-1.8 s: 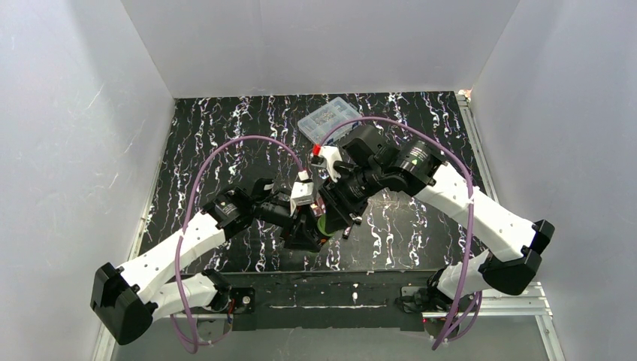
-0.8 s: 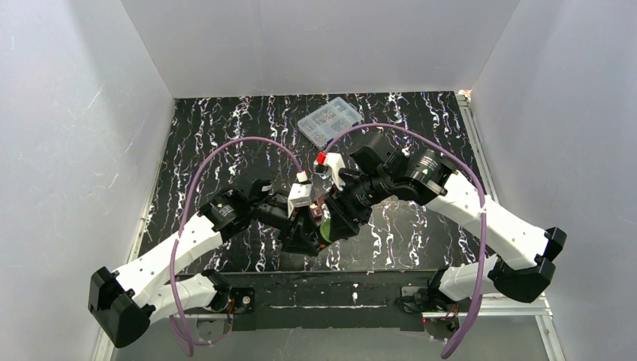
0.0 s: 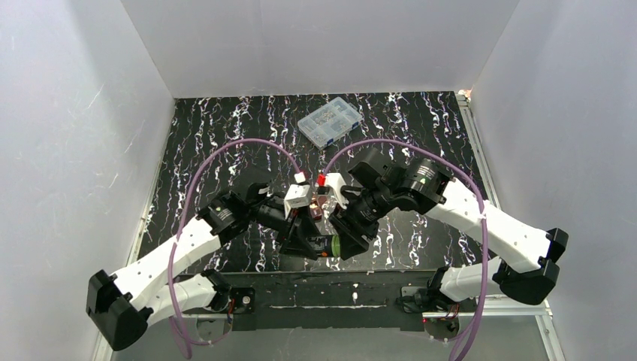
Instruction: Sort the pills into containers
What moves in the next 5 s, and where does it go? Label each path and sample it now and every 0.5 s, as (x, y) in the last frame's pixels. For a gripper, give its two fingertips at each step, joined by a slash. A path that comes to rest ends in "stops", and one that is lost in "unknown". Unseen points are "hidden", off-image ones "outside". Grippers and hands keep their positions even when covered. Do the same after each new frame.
green pill bottle: (323, 245) (318, 225) (314, 208) (317, 210) (324, 224) (326, 225) (322, 217) (315, 215) (316, 216) stops
green bottle cap: (337, 245) (326, 219) (319, 200) (337, 206) (341, 220) (346, 220) (382, 220) (381, 225) (383, 228) (384, 229) (382, 223)
left gripper: (316, 257)/(317, 236) (318, 239)/(314, 219) (314, 223)/(308, 204) (320, 223)/(312, 206) (325, 235)/(321, 217) (327, 236)/(323, 217) (322, 228)/(316, 209) (317, 228)/(308, 209) (318, 229)/(309, 210) stops
right gripper: (342, 257)/(335, 234) (330, 233)/(326, 210) (321, 222)/(317, 194) (335, 214)/(333, 197) (340, 226)/(336, 210) (345, 226)/(340, 211) (389, 223)/(374, 218) (390, 227)/(373, 222) (392, 229)/(373, 225) (393, 230)/(374, 227) (389, 225)/(374, 220)

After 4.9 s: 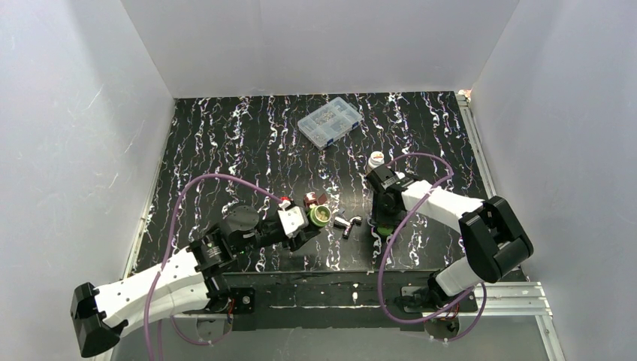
green pill bottle: (318, 218) (322, 222) (328, 225) (329, 231) (329, 233) (329, 234) (326, 228) (322, 221) (320, 216) (322, 220) (327, 229)
green bottle cap: (384, 229) (376, 202) (358, 204) (343, 220) (335, 227) (335, 229) (331, 222) (328, 213) (326, 207) (328, 213) (332, 222)
left gripper: (320, 231)/(312, 211) (323, 235)/(316, 215) (327, 239)/(322, 219) (327, 245)/(324, 225) (327, 248)/(324, 227) (327, 249)/(324, 228) (325, 241)/(320, 221) (323, 233)/(316, 214) (323, 227)/(314, 210) (325, 233)/(316, 214) (327, 245)/(320, 223)
right gripper: (393, 230)/(375, 227) (377, 206)/(369, 196) (359, 212)/(354, 199) (347, 226)/(341, 212) (339, 234)/(333, 218) (341, 236)/(330, 221) (336, 227)/(322, 217) (333, 219)/(318, 214) (333, 213)/(316, 212) (337, 218)/(322, 212) (351, 240)/(337, 226)

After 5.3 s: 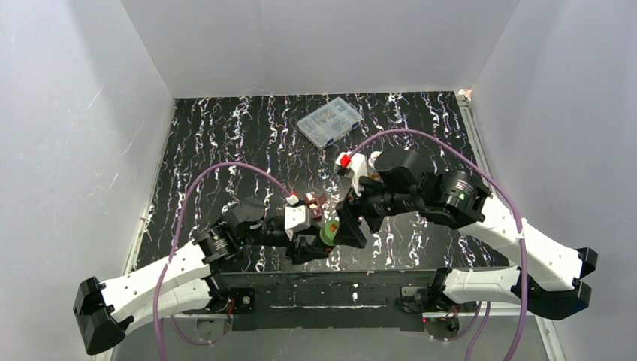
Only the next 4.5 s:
green pill bottle: (325, 237) (325, 239) (324, 239) (323, 235) (321, 225) (320, 218) (322, 225) (323, 235) (323, 245) (322, 250)
green bottle cap: (331, 230) (331, 233) (329, 233) (328, 229) (325, 219) (324, 211) (326, 217) (328, 227) (328, 237) (328, 242)
left gripper: (325, 254)/(320, 231) (325, 256)/(319, 232) (324, 255)/(318, 232) (324, 251)/(318, 229) (322, 238)/(315, 219) (323, 230)/(314, 212) (325, 238)/(316, 219) (324, 251)/(317, 229) (323, 261)/(316, 239) (321, 267)/(316, 244)
right gripper: (351, 247)/(335, 235) (340, 245)/(330, 226) (336, 243)/(326, 223) (334, 237)/(323, 222) (330, 223)/(316, 215) (330, 217)/(315, 215) (338, 225)/(321, 216) (341, 240)/(329, 222) (338, 250)/(329, 229) (335, 256)/(329, 233)

